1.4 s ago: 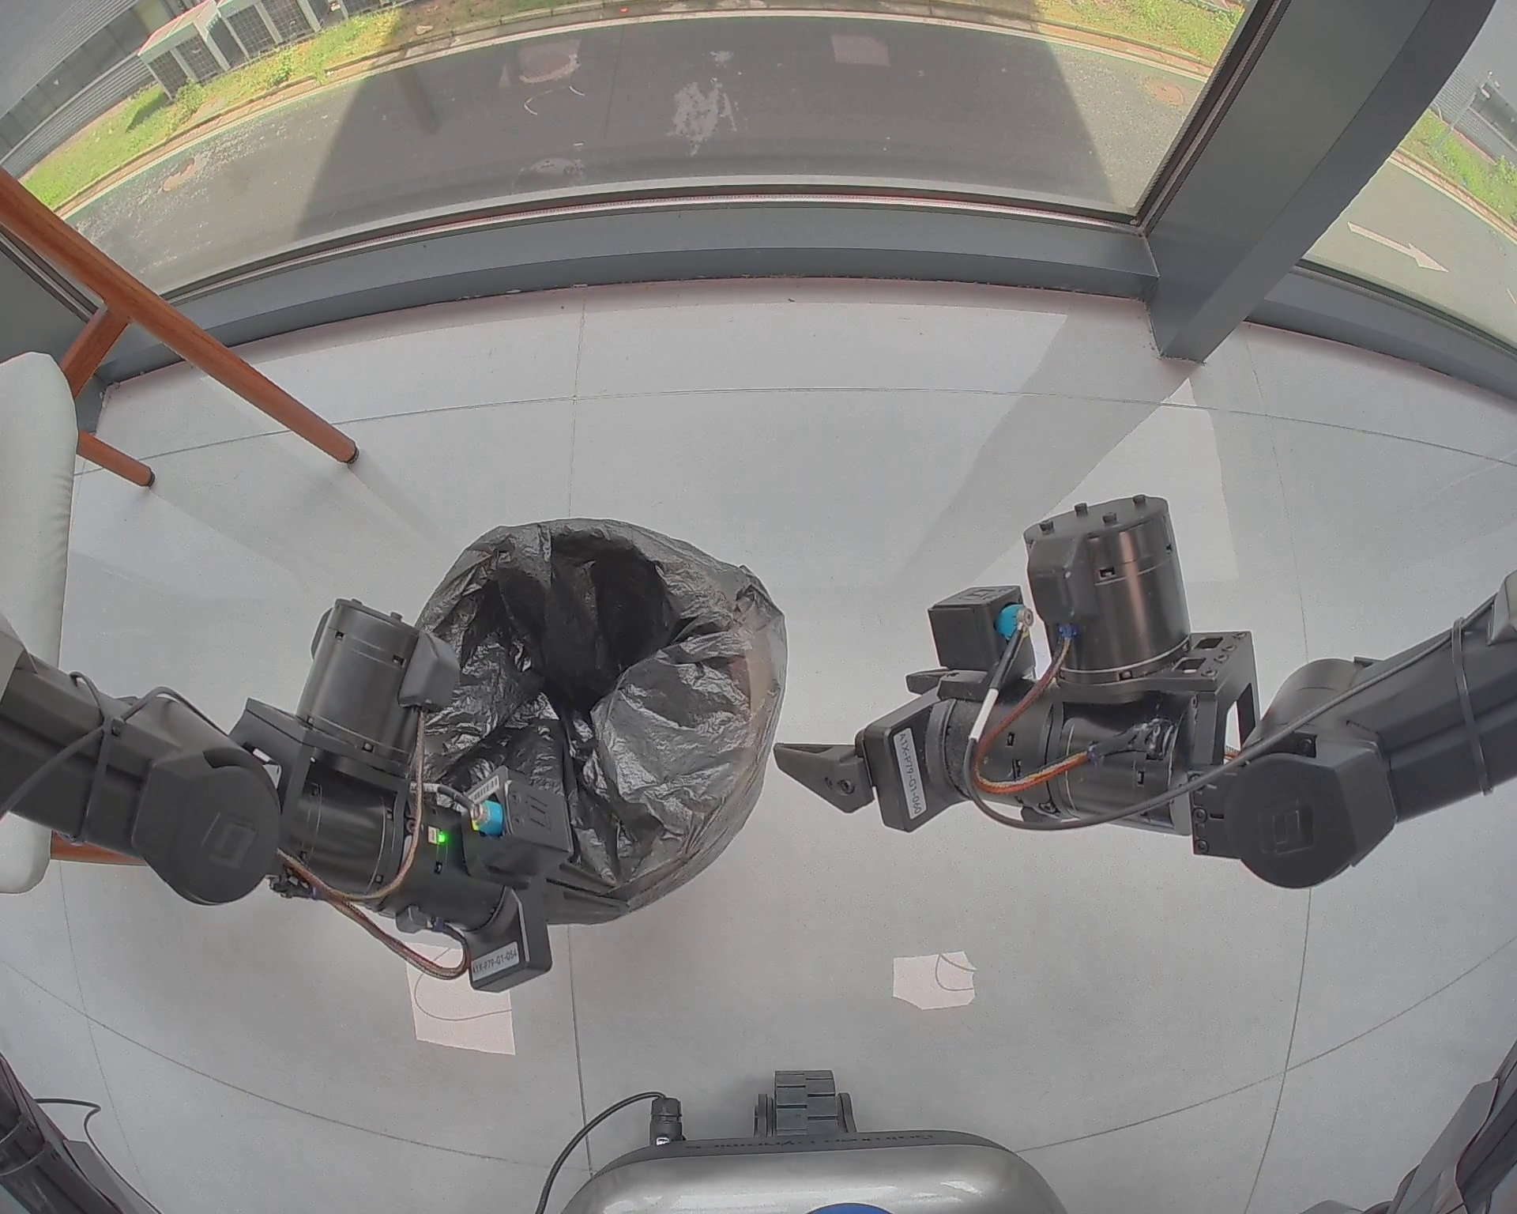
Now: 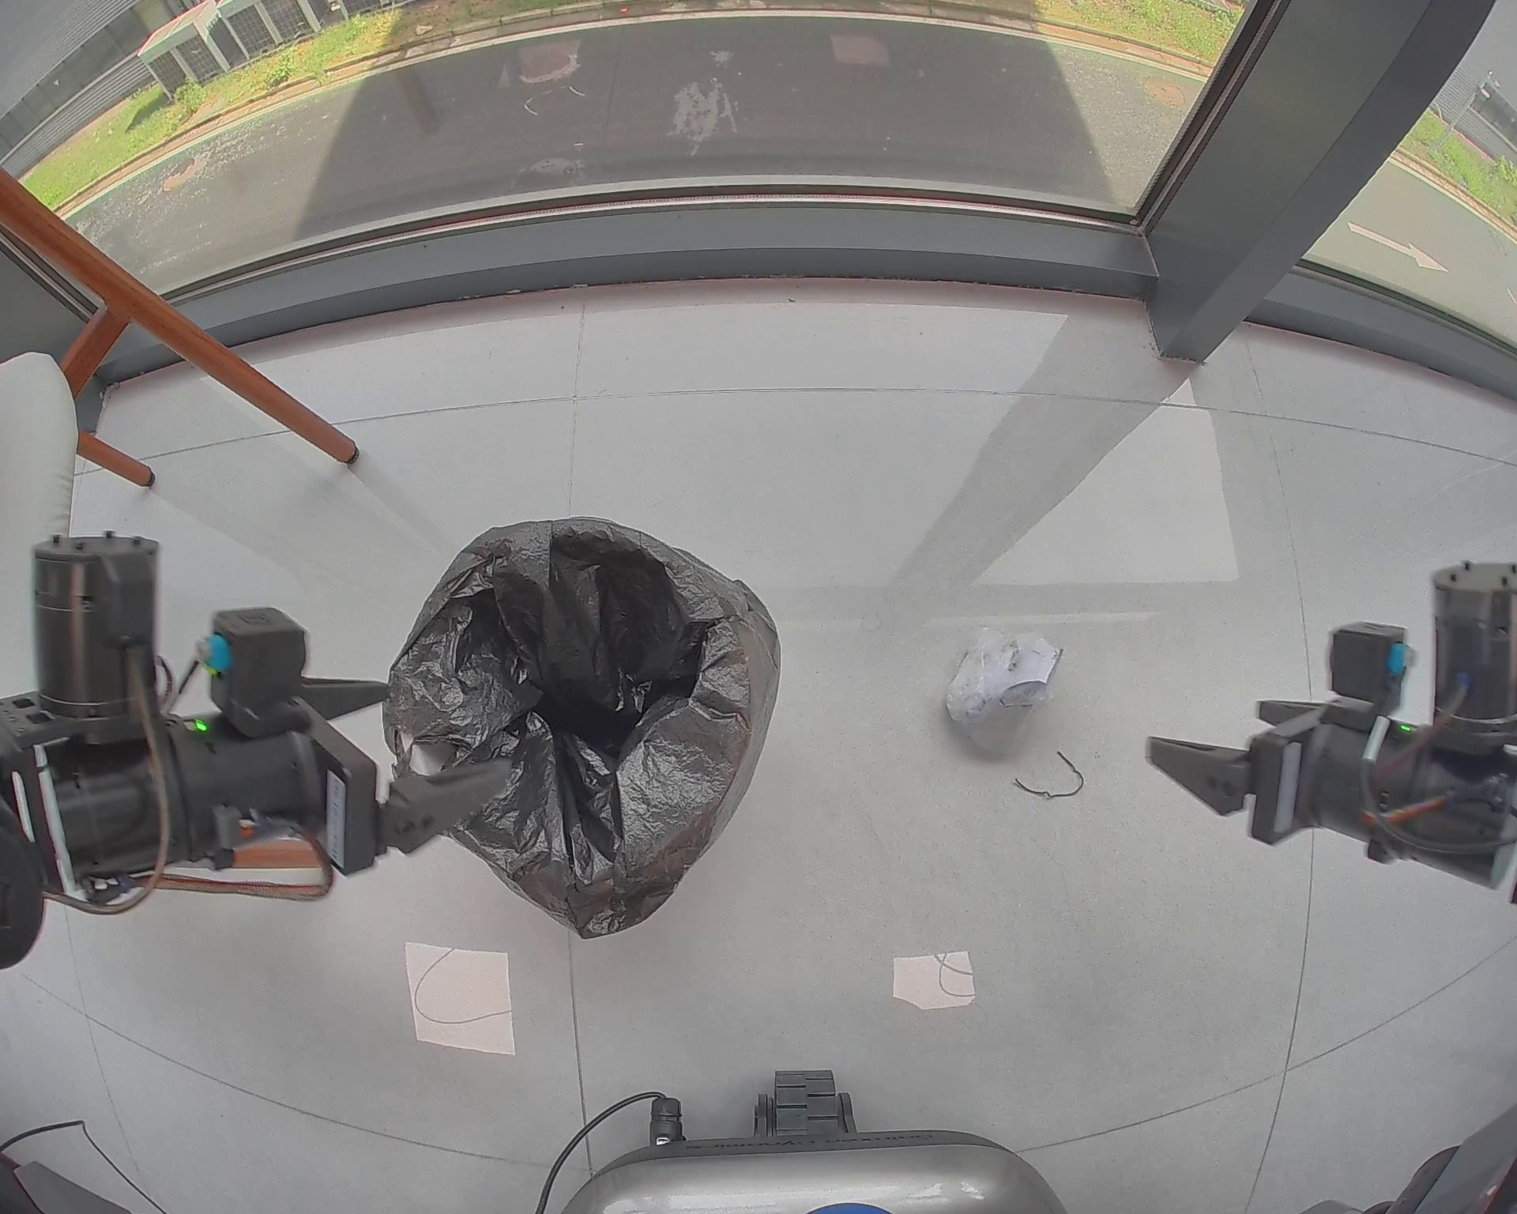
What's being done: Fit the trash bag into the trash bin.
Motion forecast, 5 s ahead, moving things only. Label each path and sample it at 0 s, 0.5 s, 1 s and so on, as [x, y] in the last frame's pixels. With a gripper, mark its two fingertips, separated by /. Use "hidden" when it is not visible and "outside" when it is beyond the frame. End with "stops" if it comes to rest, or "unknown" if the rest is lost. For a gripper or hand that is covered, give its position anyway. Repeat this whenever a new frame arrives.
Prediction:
crumpled white paper: [1000, 688] [1000, 688] [1000, 688] [1000, 688] [999, 689] [999, 678] [1005, 617] [821, 539] [564, 516] [550, 613] [607, 680]
robot's left gripper: [401, 707]/[515, 788] [190, 667]/[298, 709] [184, 642]/[290, 679] [213, 640]/[323, 672] [216, 643]/[327, 674] [217, 648]/[328, 680] [210, 645]/[320, 677] [199, 640]/[308, 672] [188, 635]/[296, 667] [167, 610]/[273, 639] [101, 588]/[198, 598]
robot's right gripper: [1141, 742]/[1249, 709] [1338, 812]/[1425, 795] [1200, 719]/[1299, 711] [1015, 630]/[1117, 632] [987, 623]/[1081, 665] [976, 654]/[1059, 702] [1003, 649]/[1018, 657] [924, 397]/[945, 411] [527, 565]/[567, 563] [379, 496]/[614, 481] [1015, 382]/[1193, 407]

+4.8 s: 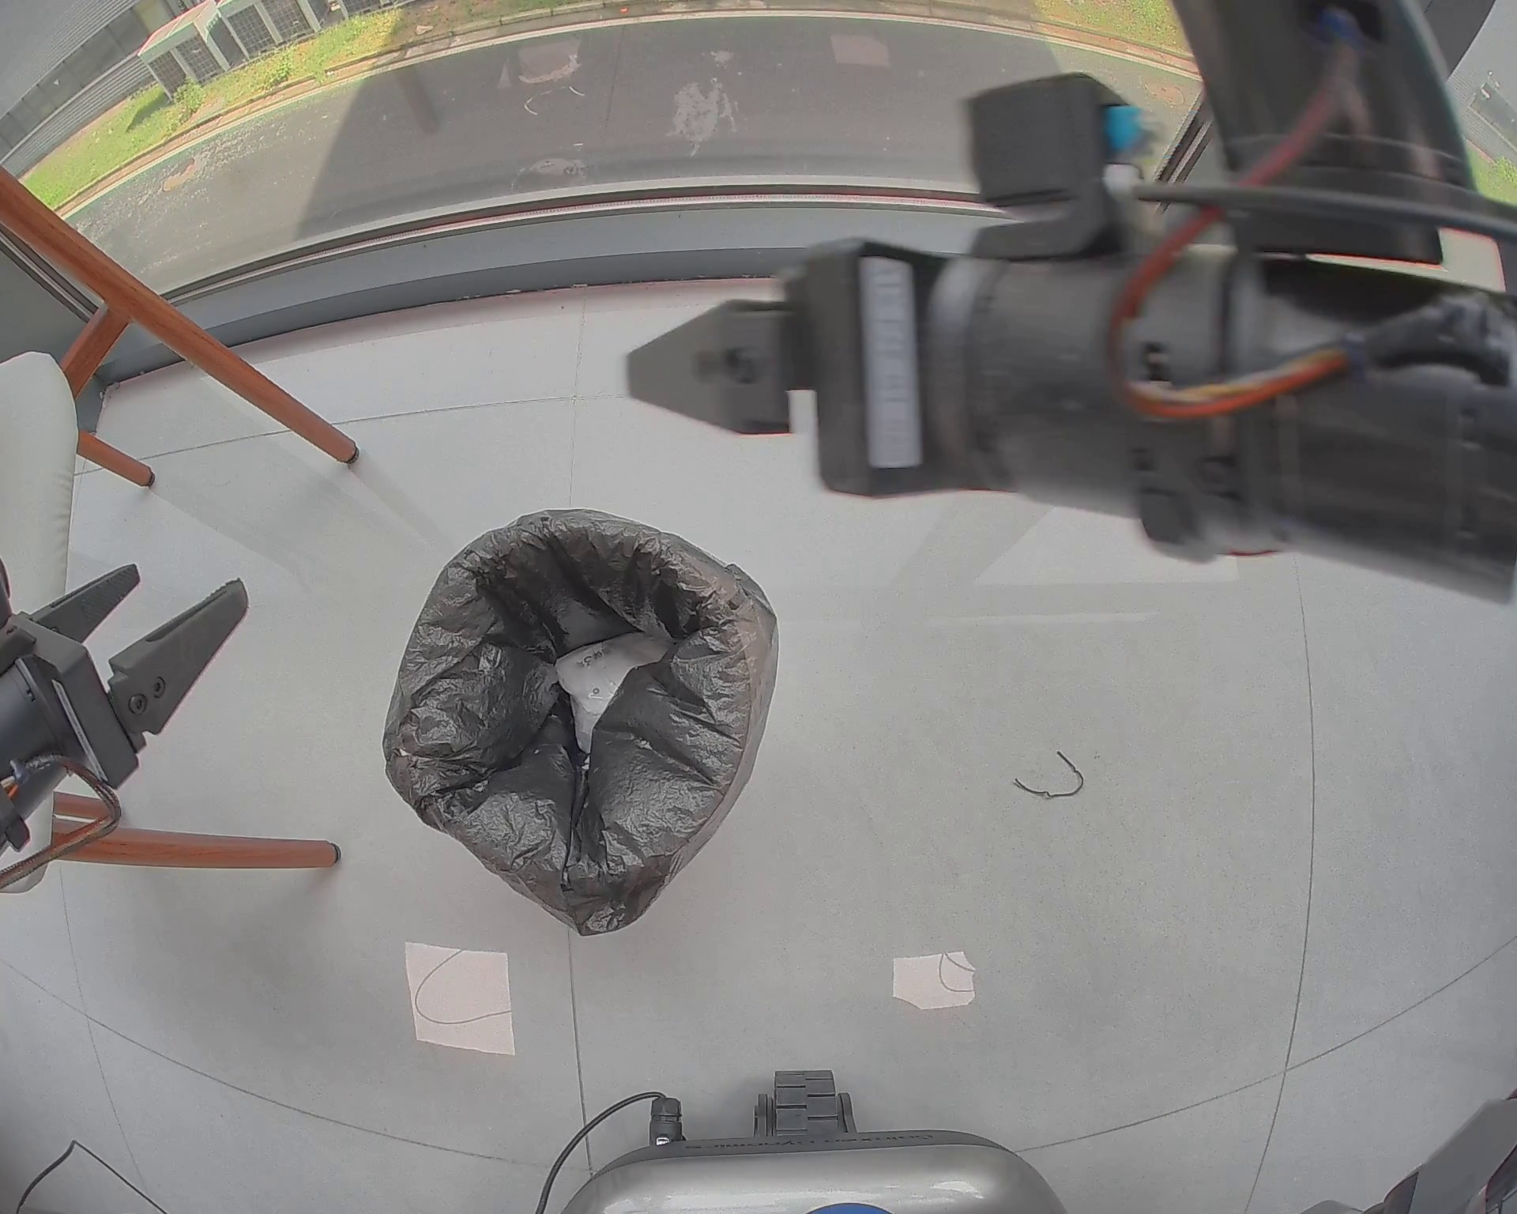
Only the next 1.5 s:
robot's left gripper: [141, 582]/[243, 601] [40, 687]/[129, 708] [33, 922]/[131, 1005] [75, 1013]/[183, 1074]
robot's right gripper: [625, 351]/[876, 362] [1439, 572]/outside [1501, 924]/outside [1420, 1020]/[1502, 960]

